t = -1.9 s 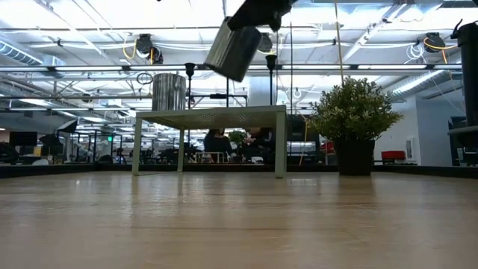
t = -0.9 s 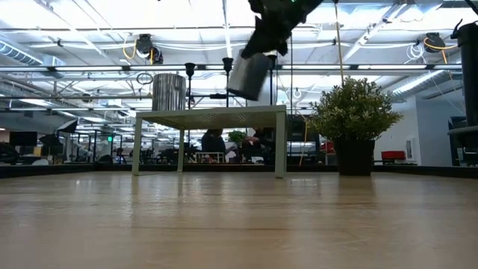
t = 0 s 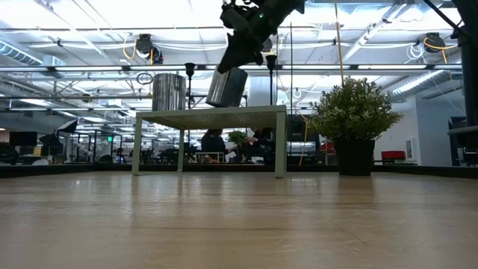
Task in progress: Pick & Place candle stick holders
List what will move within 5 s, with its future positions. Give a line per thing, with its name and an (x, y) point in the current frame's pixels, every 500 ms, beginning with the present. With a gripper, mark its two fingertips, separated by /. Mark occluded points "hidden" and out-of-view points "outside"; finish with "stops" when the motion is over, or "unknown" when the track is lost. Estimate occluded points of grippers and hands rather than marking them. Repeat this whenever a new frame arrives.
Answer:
robot's left gripper: outside outside (193, 1)/outside (190, 4)/outside stops
robot's right gripper: (222, 70)/(223, 70) (221, 68)/(222, 70) (226, 50)/(228, 52) (249, 90)/(251, 90) (239, 96)/(241, 96) (257, 80)/(258, 80) (330, 54)/(328, 64) outside outside outside outside

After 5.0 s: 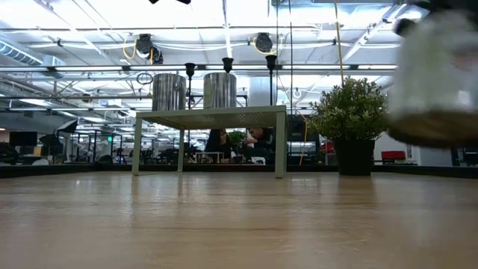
pale candle holder with red label: (442, 81) (307, 42) (279, 61) (275, 83) (273, 87) (271, 88) (269, 88) stops
robot's left gripper: (190, 4)/outside (188, 6)/(188, 2) (188, 6)/(188, 2) (188, 7)/(188, 3) (187, 8)/(188, 3) (183, 12)/(183, 8) (183, 11)/(183, 7) (183, 11)/(184, 7) outside (141, 24)/(141, 23) (130, 58)/(130, 57)
robot's right gripper: outside outside (286, 37)/(286, 37) (280, 70)/(279, 71) (274, 70)/(272, 71) (271, 55)/(270, 56) (293, 74)/(291, 75) (290, 73)/(288, 73) (320, 18)/(318, 20) (342, 30)/(342, 31) (358, 56)/(358, 56)

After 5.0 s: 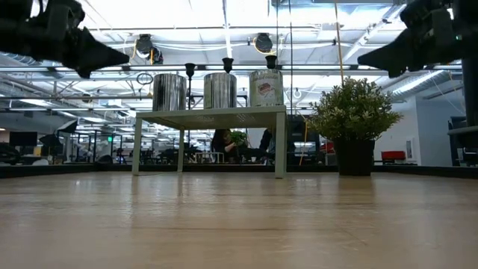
robot's left gripper: (130, 58)/(130, 57) (127, 76)/(127, 75) (128, 78)/(127, 78) (127, 82)/(127, 82) (125, 88)/(125, 87) (123, 74)/(122, 74) (121, 88)/(120, 88) stops
robot's right gripper: (358, 56)/(358, 56) (363, 71)/(363, 71) (363, 79)/(363, 79) (363, 82)/(362, 82) (363, 83)/(362, 83) (363, 84)/(363, 84) (362, 83)/(362, 83) (362, 82)/(362, 83) (362, 82)/(362, 83) (362, 85)/(362, 85) (361, 100)/(361, 100)

